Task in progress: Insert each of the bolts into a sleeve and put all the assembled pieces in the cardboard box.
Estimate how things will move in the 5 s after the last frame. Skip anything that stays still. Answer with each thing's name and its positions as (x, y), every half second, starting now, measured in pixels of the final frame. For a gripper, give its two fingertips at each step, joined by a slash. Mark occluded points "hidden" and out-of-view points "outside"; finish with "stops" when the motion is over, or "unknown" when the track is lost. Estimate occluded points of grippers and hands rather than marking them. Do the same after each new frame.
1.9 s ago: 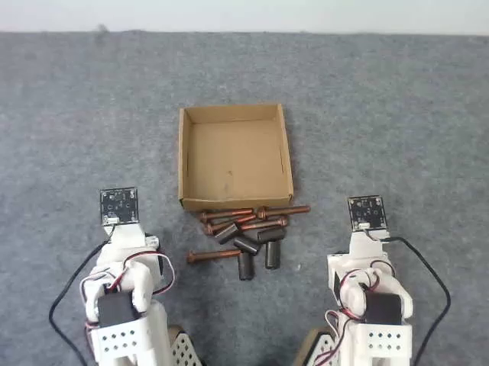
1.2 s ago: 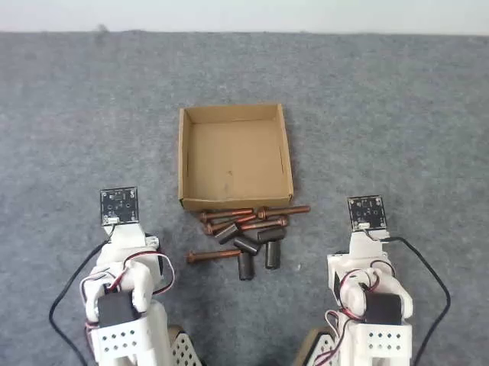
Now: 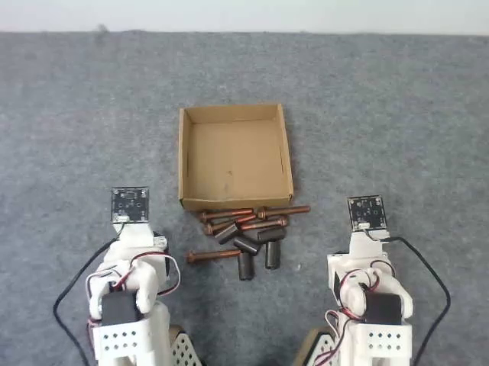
left gripper: (148, 245)/(154, 245) (142, 223)/(149, 223) (138, 217)/(146, 217) (135, 221)/(142, 221) (133, 223)/(141, 223) (133, 222)/(141, 222) (133, 222)/(141, 222) (133, 222)/(141, 222) (133, 222)/(141, 222) (139, 222)/(146, 223) (184, 236)/(192, 240)
right gripper: (344, 259)/(350, 259) (359, 253)/(365, 254) (353, 230)/(359, 230) (326, 217)/(333, 215) (287, 233)/(300, 229) (267, 252)/(289, 244) (264, 252)/(287, 244) (264, 255)/(284, 248) (267, 256)/(285, 249) (291, 241)/(308, 237) (315, 233)/(332, 230)

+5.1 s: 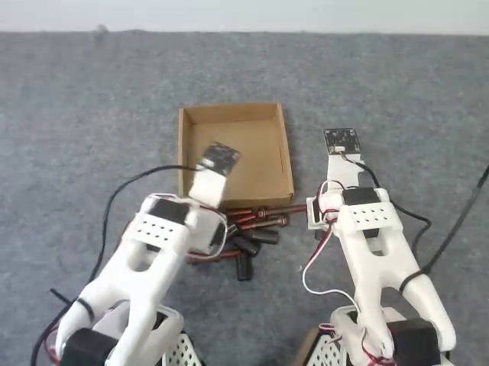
copper bolt: (213, 255) (213, 255) (213, 258) (213, 259) (211, 255) (193, 237) (155, 215) (135, 186) (133, 183) (133, 186) (132, 188)
black sleeve: (227, 233) (227, 233) (227, 233) (227, 233) (225, 231) (220, 221) (222, 214) stops
left gripper: (195, 239)/(203, 245) (190, 244)/(204, 258) (188, 249)/(200, 266) (189, 255)/(199, 270) (190, 256)/(198, 268) (173, 239)/(180, 252) (135, 220)/(142, 235) (116, 191)/(123, 203) (114, 188)/(122, 196) (113, 193)/(125, 194) (112, 199)/(128, 192)

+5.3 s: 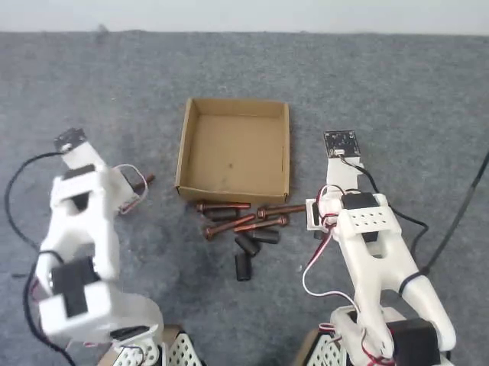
copper bolt: (132, 190) (130, 178) (133, 165) (134, 160) (132, 162) (129, 164) (131, 168) (145, 175) (152, 184) stops
left gripper: (112, 202)/(130, 191) (106, 185)/(122, 173) (114, 163)/(126, 153) (117, 156)/(127, 147) (116, 157)/(126, 149) (115, 159)/(124, 151) (121, 158)/(131, 153) (138, 162)/(149, 160) (147, 169)/(158, 169) (151, 170)/(161, 171) (151, 170)/(162, 171)
right gripper: (319, 234)/(335, 232) (319, 234)/(335, 232) (319, 234)/(335, 232) (319, 234)/(335, 232) (319, 234)/(335, 232) (319, 234)/(335, 232) (319, 234)/(335, 232) (319, 234)/(335, 232) (319, 234)/(335, 232) (325, 230)/(342, 229) (329, 228)/(346, 228)

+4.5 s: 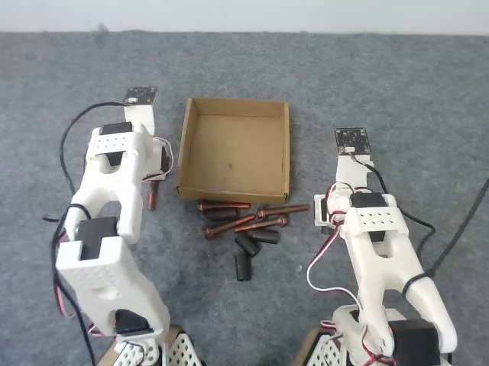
left gripper: (151, 170)/(161, 171) (151, 170)/(162, 171) (152, 171)/(163, 172) (152, 171)/(163, 172) (152, 171)/(163, 172) (152, 171)/(163, 172) (152, 171)/(163, 172) (141, 168)/(159, 167) (138, 171)/(158, 171) (144, 180)/(162, 180) (148, 177)/(162, 178)
right gripper: (325, 230)/(342, 229) (329, 228)/(346, 228) (332, 227)/(349, 227) (331, 223)/(348, 223) (328, 220)/(345, 220) (327, 219)/(343, 219) (325, 221)/(342, 219) stops

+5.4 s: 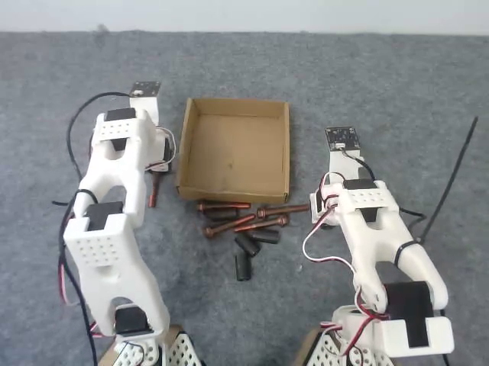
copper bolt: (156, 182) (147, 183) (143, 191) (142, 191) (142, 190) (142, 190) (142, 190) (142, 190) (142, 189) hidden (141, 126)
black sleeve: hidden hidden hidden hidden (335, 99) (326, 107) (312, 149) (287, 173) (269, 188) (275, 188) (279, 187)
left gripper: (151, 173)/(162, 175) (142, 175)/(153, 177) (138, 184)/(149, 185) (137, 184)/(147, 185) (137, 183)/(147, 184) (137, 183)/(147, 184) (137, 183)/(147, 184) (137, 183)/(147, 183) (138, 176)/(149, 177) (142, 161)/(153, 162) (138, 136)/(149, 135)
right gripper: (324, 223)/(341, 220) (326, 223)/(343, 221) (327, 218)/(344, 216) (328, 157)/(345, 156) (327, 98)/(344, 97) (318, 105)/(334, 104) (305, 148)/(321, 145) (280, 173)/(295, 169) (262, 188)/(277, 182) (269, 188)/(284, 182) (273, 187)/(288, 181)

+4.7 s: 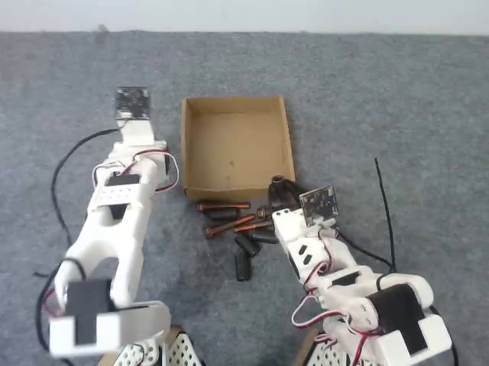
copper bolt: hidden (141, 126) (173, 133) (181, 136) (189, 139) (197, 141) (204, 143) (212, 145) (218, 149) (220, 154) (225, 157)
black sleeve: (278, 188) (280, 186) (270, 181) (254, 182) (239, 183) (227, 183) hidden hidden hidden hidden hidden
left gripper: (144, 155)/(154, 156) (134, 123)/(145, 121) (166, 129)/(177, 129) (174, 131)/(186, 132) (182, 134)/(194, 134) (190, 136)/(202, 137) (197, 137)/(210, 138) (205, 139)/(217, 140) (211, 144)/(224, 145) (213, 149)/(225, 149) (218, 152)/(230, 153)
right gripper: (271, 188)/(287, 182) (274, 186)/(289, 181) (263, 182)/(278, 177) (248, 183)/(263, 177) (233, 184)/(247, 177) (221, 185)/(235, 177) (221, 185)/(235, 177) (221, 185)/(235, 177) (226, 180)/(240, 172) (228, 183)/(242, 176) (230, 184)/(244, 178)

